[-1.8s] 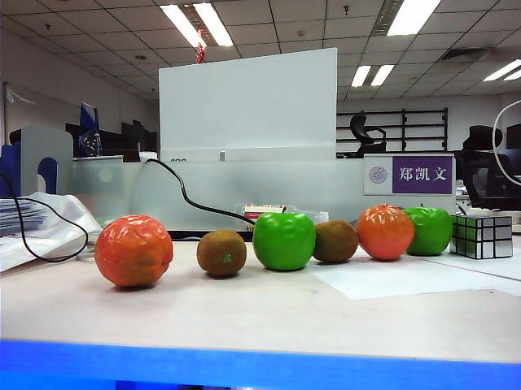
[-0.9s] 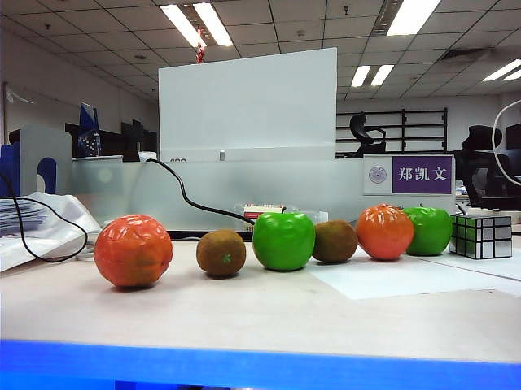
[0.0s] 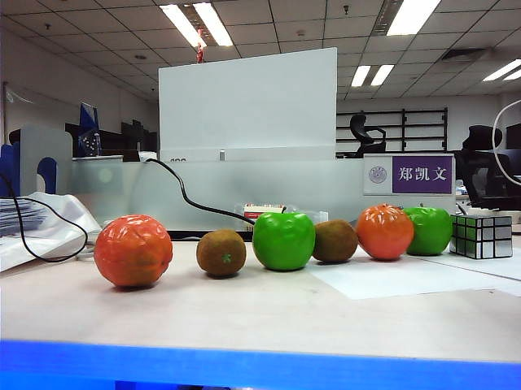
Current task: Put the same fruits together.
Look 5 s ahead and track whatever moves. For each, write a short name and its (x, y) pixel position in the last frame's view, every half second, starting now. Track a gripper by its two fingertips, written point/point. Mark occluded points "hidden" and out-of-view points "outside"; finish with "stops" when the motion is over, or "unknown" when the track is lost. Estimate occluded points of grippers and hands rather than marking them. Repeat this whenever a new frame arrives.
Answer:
wrinkled orange: (385, 232) (385, 232) (385, 232) (385, 232) (385, 232) (385, 232) (385, 232) (384, 232) (382, 231) (361, 229) (351, 227)
brown kiwi: (334, 241) (334, 241) (334, 241) (334, 241) (334, 241) (334, 241) (334, 241) (334, 241) (333, 241) (312, 238) (308, 239)
robot's left gripper: outside outside outside outside outside outside outside outside/(2, 69) (3, 69)/(7, 66) stops
robot's right gripper: outside outside outside outside (357, 85)/(392, 102) (373, 143)/(411, 136) (370, 196)/(407, 188) (364, 214)/(401, 205) (362, 223)/(398, 212) (362, 232)/(399, 221) (348, 212)/(386, 204)

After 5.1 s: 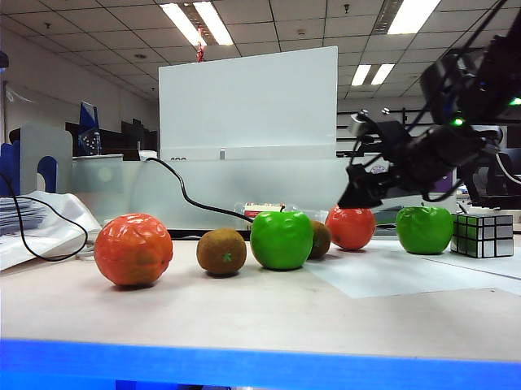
wrinkled orange: (350, 227) (339, 228) (339, 228) (340, 228) (339, 228) (339, 221) (289, 174) (214, 178) (170, 178) (146, 191) (141, 230)
robot's left gripper: (3, 69)/(7, 66) (3, 70)/(7, 66) (1, 71)/(5, 67) (1, 71)/(5, 67) (0, 71)/(5, 67) outside/(4, 68) outside/(2, 72) outside outside outside outside
robot's right gripper: (341, 207)/(378, 199) (329, 210)/(365, 202) (320, 221)/(355, 213) (320, 222)/(355, 214) (324, 222)/(351, 217) (324, 216)/(351, 210) (274, 162)/(298, 166) (184, 159)/(209, 168) (145, 156)/(173, 166) (128, 171)/(157, 179) (120, 210)/(150, 216)

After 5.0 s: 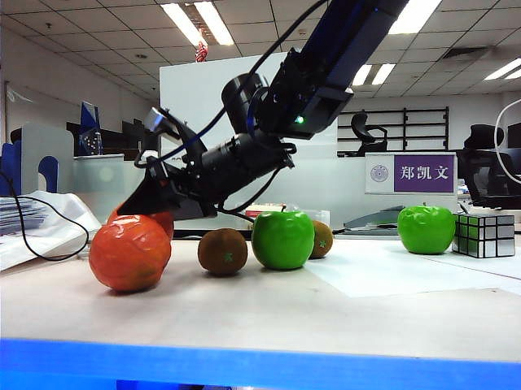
wrinkled orange: (141, 230) (144, 228) (148, 234) (153, 238) (159, 237) (152, 238) stops
robot's left gripper: outside outside outside outside outside (106, 130)/(132, 117) (199, 159)/(243, 170) (207, 188)/(240, 213) (210, 215)/(240, 237) (224, 230)/(246, 247) (226, 226)/(250, 244)
robot's right gripper: (120, 210)/(150, 216) (124, 210)/(154, 214) (127, 216)/(157, 219) (125, 221)/(163, 224) (140, 205)/(180, 210) (167, 119)/(205, 133) (284, 104)/(315, 119) (288, 93)/(316, 113) stops

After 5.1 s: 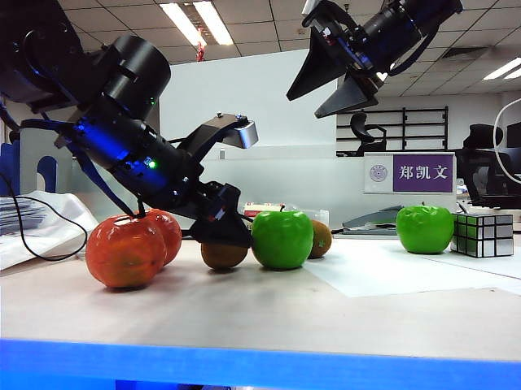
wrinkled orange: (150, 238) (150, 238) (140, 239) stops
wrinkled orange: (125, 251) (125, 251) (113, 250) (116, 250) stops
brown kiwi: (224, 247) (225, 246) (228, 241) (230, 237) (246, 195) (262, 183) (267, 195) (264, 208) (267, 206) (253, 232) (249, 235)
robot's left gripper: (225, 225)/(251, 245) (228, 229)/(259, 254) (215, 247)/(245, 274) (223, 250)/(238, 264) (240, 206)/(257, 215) (258, 191)/(274, 200) (264, 199)/(278, 208) (259, 213)/(273, 222) (263, 214)/(276, 222) (259, 207)/(281, 221) (209, 106)/(242, 116)
robot's right gripper: (289, 96)/(317, 115) (287, 94)/(315, 114) (287, 93)/(315, 114) (287, 93)/(314, 113) (287, 92)/(314, 113) (287, 93)/(314, 114) (306, 97)/(333, 117) (307, 94)/(333, 115) (306, 92)/(332, 114) (304, 107)/(330, 128) (282, 120)/(306, 148)

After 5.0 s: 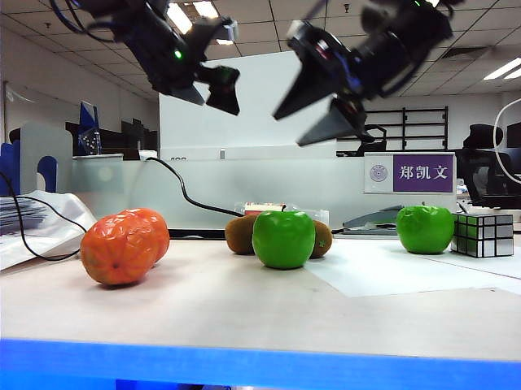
green apple: (283, 239) (283, 239) (283, 239) (283, 239) (282, 239) (279, 239) (266, 239) (267, 241) (266, 242) (297, 201) (389, 188)
robot's left gripper: (206, 104)/(240, 114) (183, 54)/(214, 57) (162, 25)/(190, 25) (152, 13)/(180, 11) outside outside outside outside outside outside outside
robot's right gripper: (278, 117)/(302, 145) (281, 169)/(311, 184) (272, 184)/(304, 198) (272, 184)/(304, 193) (272, 205)/(304, 213) (264, 210)/(296, 214) (238, 230)/(272, 232) (242, 233)/(276, 235) (244, 233)/(272, 238) (274, 204)/(300, 209) (370, 183)/(395, 186)

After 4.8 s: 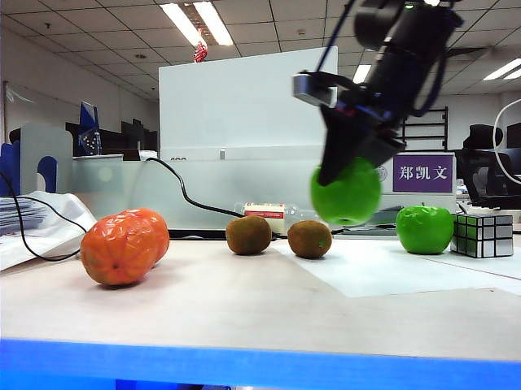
green apple: (346, 191) (437, 184) (435, 202) (432, 221) (431, 232) (429, 225) (430, 205) (431, 191) (430, 211) (428, 230) (427, 233)
robot's right gripper: (314, 181)/(340, 184) (412, 176)/(441, 178) (418, 220)/(448, 221) (409, 210)/(440, 209) (409, 225)/(440, 225) (403, 226)/(441, 228) (403, 181)/(440, 183) (406, 179)/(444, 180) (405, 215)/(443, 217) (403, 221)/(441, 222) (402, 226)/(440, 228)

